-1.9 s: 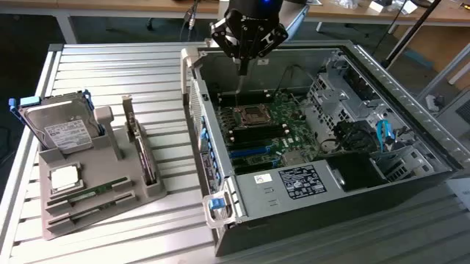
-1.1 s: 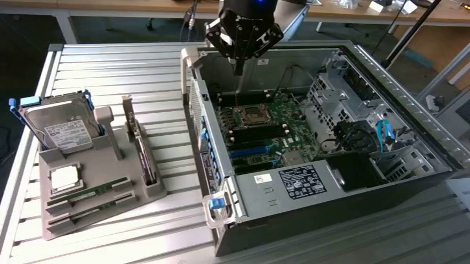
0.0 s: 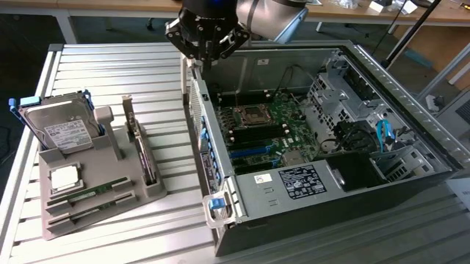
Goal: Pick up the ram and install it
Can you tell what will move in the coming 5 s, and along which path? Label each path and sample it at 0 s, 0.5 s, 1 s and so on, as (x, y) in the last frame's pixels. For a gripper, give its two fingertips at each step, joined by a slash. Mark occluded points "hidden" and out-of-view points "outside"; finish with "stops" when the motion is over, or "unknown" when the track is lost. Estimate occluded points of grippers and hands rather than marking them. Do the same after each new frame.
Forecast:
gripper: (208, 73)/(208, 73) (188, 75)/(188, 75) (170, 76)/(170, 76) (151, 77)/(151, 77) (137, 78)/(137, 78) (123, 79)/(123, 79) (108, 80)/(108, 80) (94, 81)/(94, 81) (76, 82)/(76, 82) (63, 83)/(62, 83) (59, 83)/(59, 83)

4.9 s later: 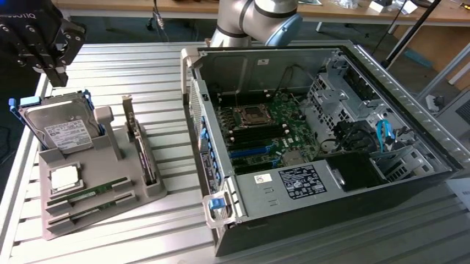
gripper: (59, 83)/(59, 83) (59, 85)/(59, 85) (57, 94)/(57, 94) (56, 101)/(55, 102) (54, 109)/(54, 109) (52, 118)/(52, 118) (51, 126)/(50, 126) (48, 136)/(48, 136) (47, 143)/(47, 143) stops

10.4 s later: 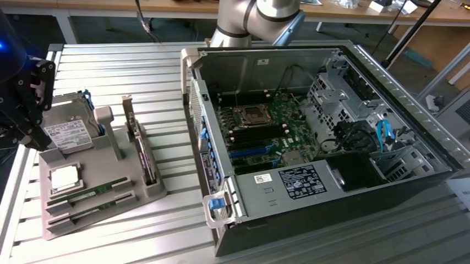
gripper: (42, 145)/(42, 145) (41, 146)/(41, 146) (40, 146)/(40, 146) (40, 147)/(40, 147) (39, 147)/(39, 147) (39, 147)/(39, 147) (39, 147)/(39, 148) (40, 139)/(38, 156) (40, 139)/(38, 157) (41, 144)/(42, 161) (43, 149)/(45, 166)

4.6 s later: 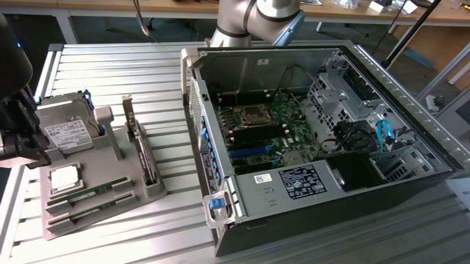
gripper: (42, 145)/(42, 162) (44, 150)/(46, 166) (45, 156)/(49, 172) (46, 163)/(50, 179) (49, 171)/(53, 187) (60, 177)/(64, 192) (73, 180)/(78, 195) (77, 183)/(82, 198) (80, 186)/(85, 200) (82, 188)/(87, 203) (84, 191)/(89, 205)

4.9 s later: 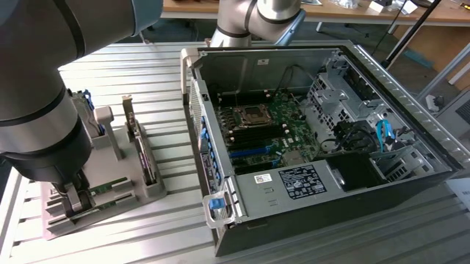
gripper: (84, 190)/(89, 204) (86, 193)/(90, 207) (87, 195)/(92, 209) (89, 197)/(94, 211) (91, 199)/(96, 213) (93, 201)/(97, 215) (94, 203)/(99, 216) (96, 205)/(100, 218) (96, 205)/(101, 218) (97, 204)/(101, 218) (94, 203)/(97, 216)

